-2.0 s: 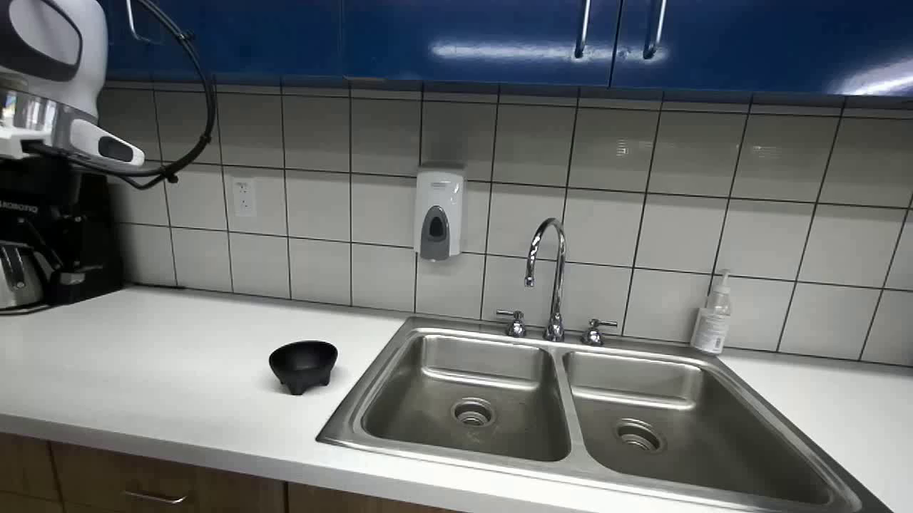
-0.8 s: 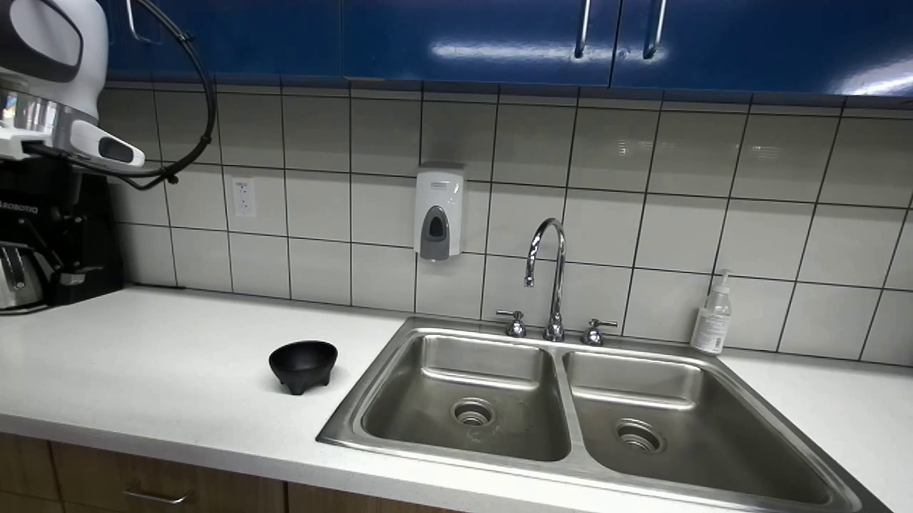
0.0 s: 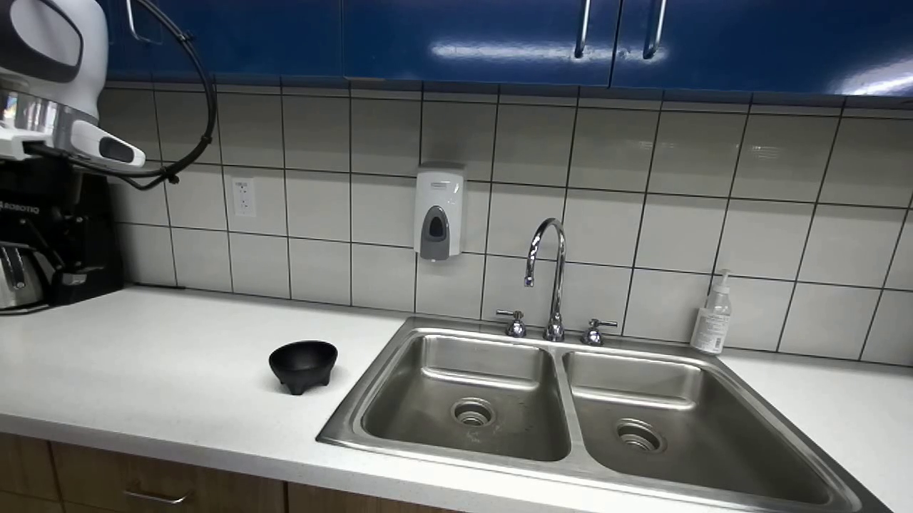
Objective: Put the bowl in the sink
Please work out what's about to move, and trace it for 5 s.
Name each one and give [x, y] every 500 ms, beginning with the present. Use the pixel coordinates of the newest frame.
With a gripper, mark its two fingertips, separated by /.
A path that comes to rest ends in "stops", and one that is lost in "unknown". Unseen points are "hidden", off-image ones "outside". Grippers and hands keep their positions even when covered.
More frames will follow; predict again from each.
gripper: [62, 303]/outside [121, 305]/[41, 307] [156, 321]/[86, 324] [193, 327]/[132, 329] [216, 332]/[159, 332] [244, 330]/[188, 329] [268, 327]/[212, 325] [282, 334]/[230, 333] [288, 349]/[238, 346] [296, 360]/[247, 358] [289, 372]/[246, 369]

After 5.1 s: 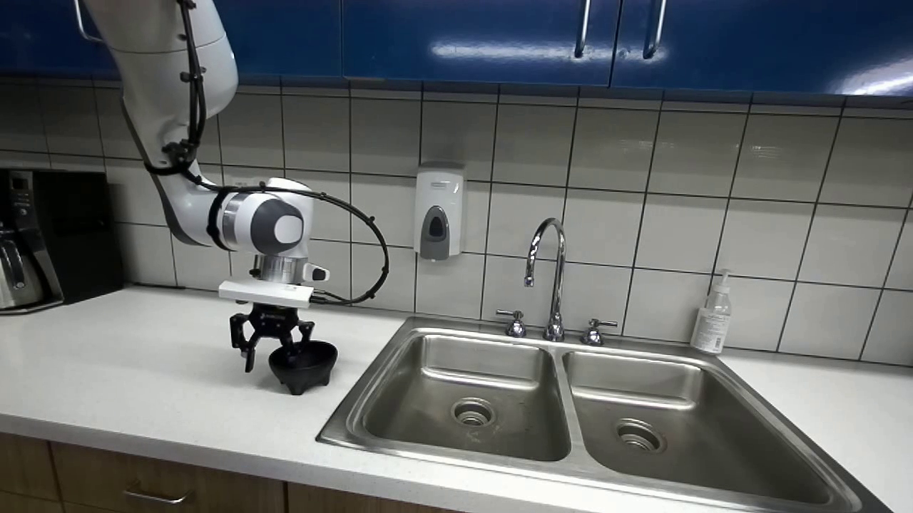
black bowl: [302, 366] [303, 365] [304, 363] [301, 350] [308, 331] [341, 328] [378, 328] [413, 330] [438, 345] [453, 367] [459, 394]
gripper: [284, 373]/[249, 371] [274, 370]/[265, 370] [276, 360]/[270, 360] [273, 348]/[268, 348] [279, 326]/[275, 326] [312, 323]/[308, 323] [353, 324]/[348, 324] [386, 325]/[382, 325] [411, 340]/[407, 340] [424, 363]/[421, 362] [431, 390]/[427, 390]

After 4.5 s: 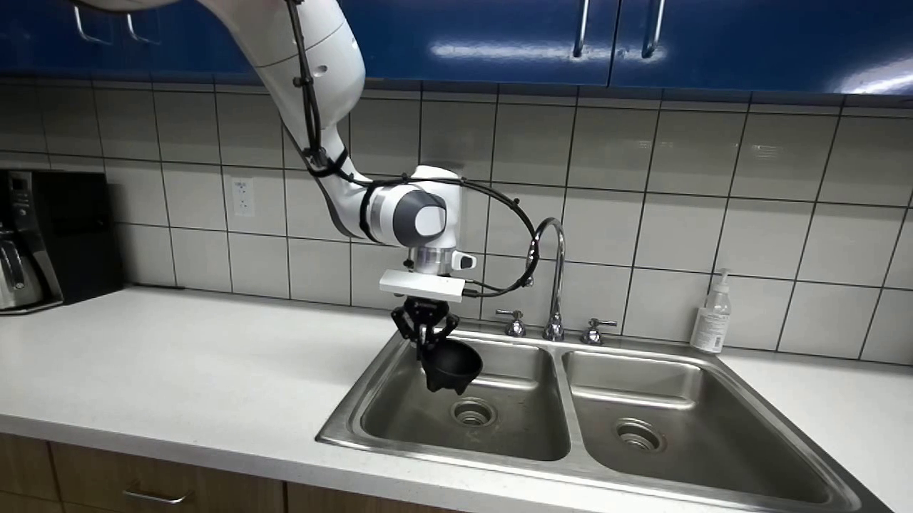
black bowl: [452, 365] [458, 392] [465, 413] [472, 424] [472, 433] [474, 443] stops
gripper: [424, 361]/[420, 360] [430, 389]/[427, 388] [438, 410]/[435, 409] [445, 419]/[441, 419] [445, 430]/[441, 429] [448, 441]/[444, 441] [450, 444]/[446, 443] [456, 446]/[440, 443] [469, 441]/[430, 435] [475, 423]/[433, 417] [463, 397]/[421, 392]

